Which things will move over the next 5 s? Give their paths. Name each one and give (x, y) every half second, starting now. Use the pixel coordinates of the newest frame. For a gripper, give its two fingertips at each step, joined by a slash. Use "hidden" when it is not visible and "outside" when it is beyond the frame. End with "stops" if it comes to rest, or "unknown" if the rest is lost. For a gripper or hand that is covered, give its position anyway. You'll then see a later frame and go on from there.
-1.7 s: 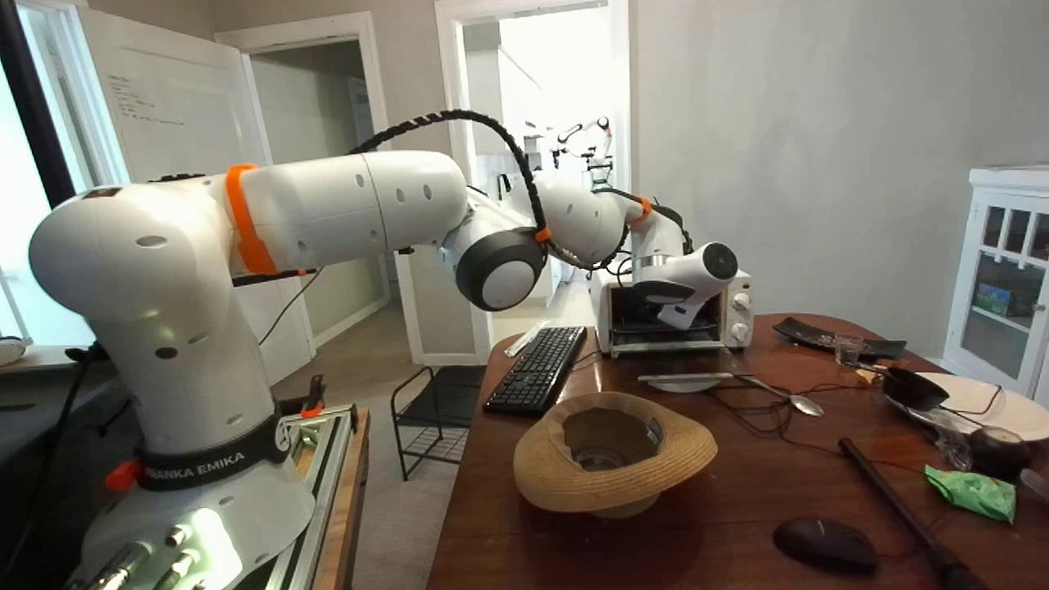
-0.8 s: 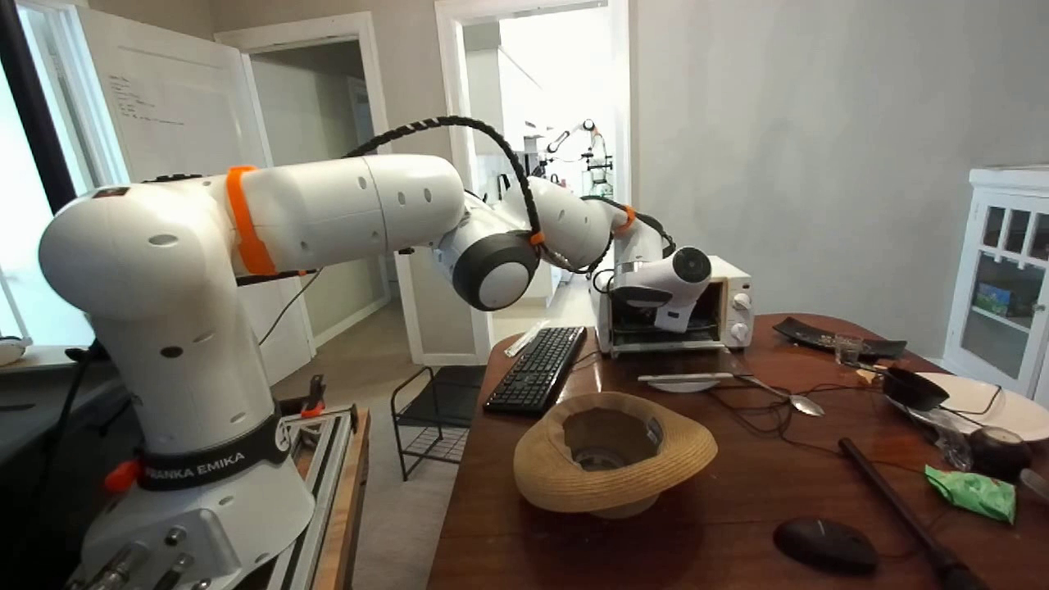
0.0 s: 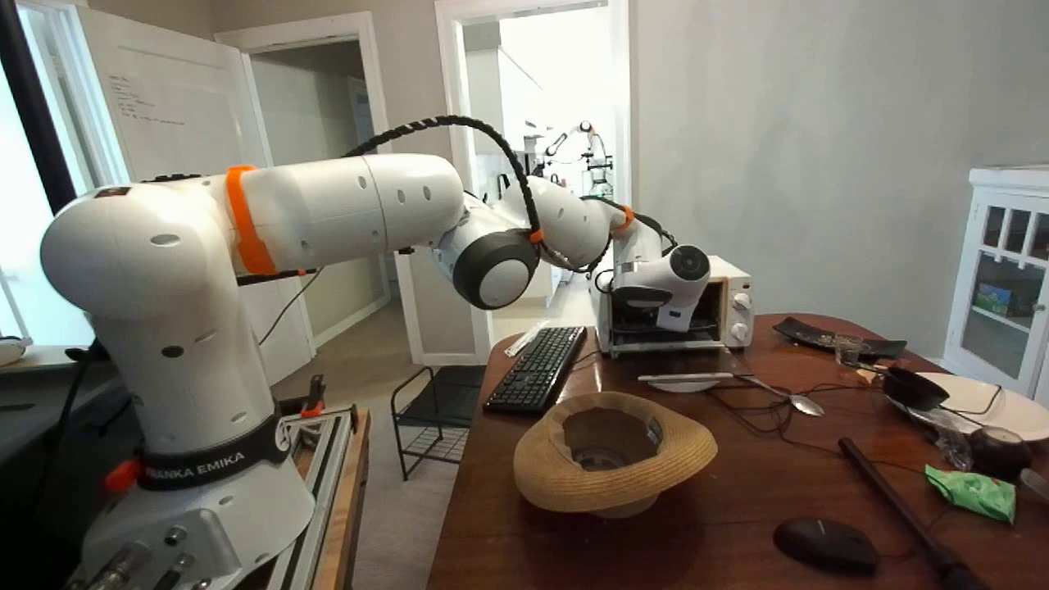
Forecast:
gripper: (655, 322)/(683, 305) (656, 326)/(689, 316) (650, 325)/(684, 321) (645, 313)/(679, 314) (635, 319)/(668, 322) (638, 318)/(672, 322) (641, 308)/(675, 307) (641, 314)/(674, 307) (639, 324)/(670, 317) stops

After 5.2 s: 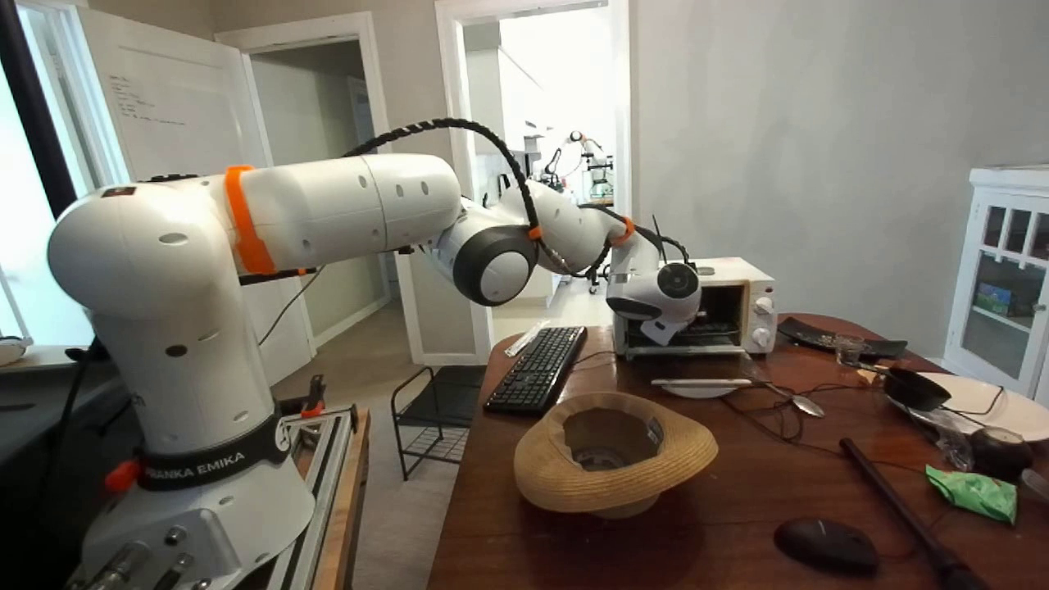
small white object: hidden hidden hidden hidden hidden hidden hidden hidden (753, 340) (760, 327) (758, 297)
gripper: (662, 330)/(686, 326) (670, 332)/(695, 329) (666, 336)/(702, 336) (665, 331)/(701, 334) (665, 317)/(701, 320) (670, 318)/(690, 320) (690, 323)/(710, 324) (720, 334)/(742, 334) (741, 342)/(764, 344) (745, 325)/(769, 327) (743, 294)/(768, 297)

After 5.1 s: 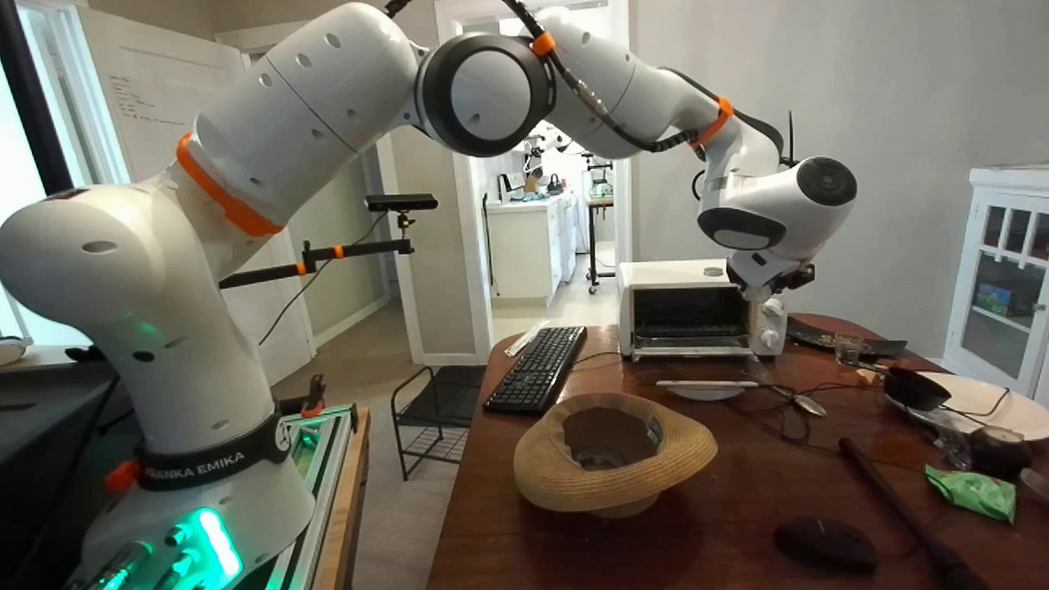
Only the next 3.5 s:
small white object: (757, 293) (728, 259) (690, 254) (684, 254) (678, 261) (673, 268) stops
gripper: (742, 289)/(766, 291) (713, 256)/(735, 255) (677, 252)/(697, 250) (672, 249)/(692, 248) (664, 257)/(683, 256) (658, 264)/(678, 263) (662, 270)/(681, 269) (658, 270)/(688, 268)

